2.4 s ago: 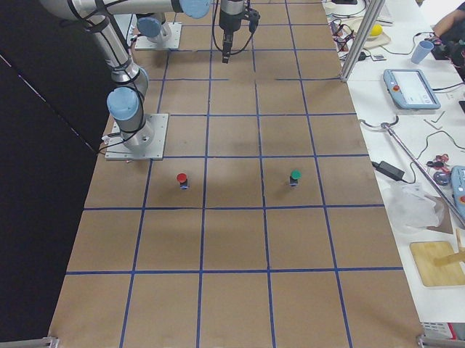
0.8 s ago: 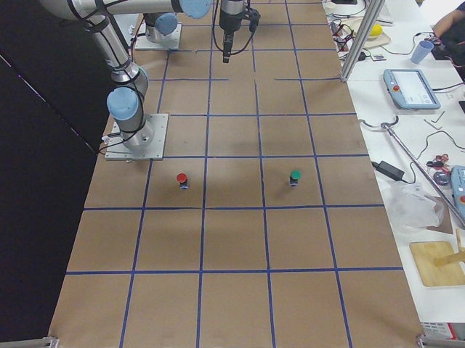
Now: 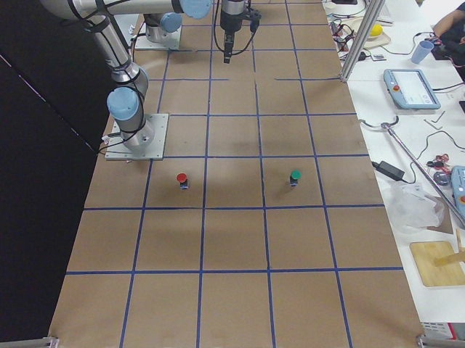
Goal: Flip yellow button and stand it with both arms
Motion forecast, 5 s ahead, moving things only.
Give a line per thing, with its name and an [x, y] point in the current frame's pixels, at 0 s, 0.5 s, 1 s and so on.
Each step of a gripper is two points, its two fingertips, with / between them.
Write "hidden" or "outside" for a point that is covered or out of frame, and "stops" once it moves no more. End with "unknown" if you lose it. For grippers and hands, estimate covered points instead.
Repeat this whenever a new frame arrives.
robot's left gripper: outside [244, 1]/[238, 6] [244, 3]/[238, 8] [243, 4]/[236, 9] [243, 5]/[236, 10] [241, 7]/[238, 10] [246, 2]/[242, 4] [247, 6]/[244, 6] [247, 8]/[244, 5] [249, 1]/outside outside
robot's right gripper: [228, 49]/[226, 63] [228, 49]/[227, 63] [229, 49]/[227, 63] [231, 48]/[225, 62] [232, 47]/[226, 60] [232, 46]/[226, 60] [232, 46]/[225, 60] [239, 36]/[229, 52] [257, 22]/[242, 38] [258, 11]/[242, 26] [261, 3]/[243, 17]

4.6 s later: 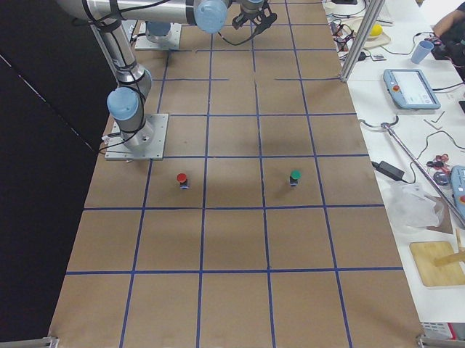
robot's left gripper: [250, 0]/outside outside outside outside outside outside outside [244, 1]/outside [246, 13]/[247, 6] outside/[249, 2] outside
robot's right gripper: [258, 11]/[241, 26] [262, 2]/[244, 15] outside/[244, 4] outside outside outside outside [269, 8]/[260, 14] [266, 45]/[258, 52] [256, 77]/[250, 82] [245, 115]/[238, 119]

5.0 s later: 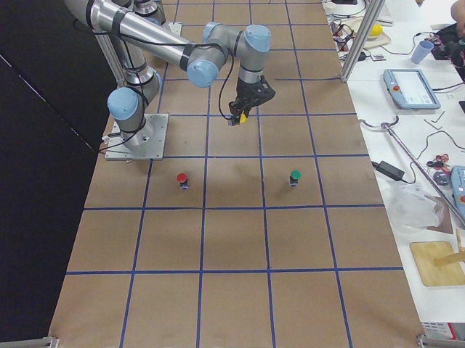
yellow push button: [238, 120] [236, 142] [238, 157] [241, 168] [245, 178] [243, 177] [242, 176] [239, 178] stops
robot's right gripper: [245, 117]/[237, 121] [241, 141]/[233, 145] [242, 159]/[234, 162] [246, 171]/[238, 173] [250, 175]/[242, 178] [249, 174]/[240, 177] [247, 174]/[238, 176] [247, 174]/[237, 177] [252, 168]/[233, 174] [253, 155]/[235, 162] [254, 127]/[239, 137]

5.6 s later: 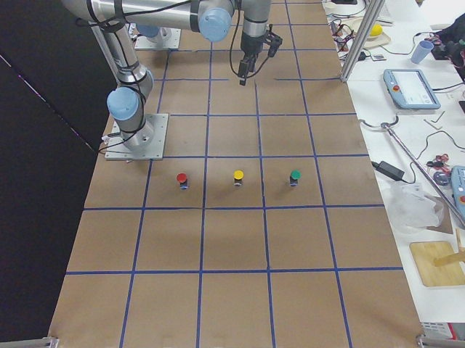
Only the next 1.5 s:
robot's right gripper: [250, 73]/[242, 85] [241, 51]/[237, 64] stops

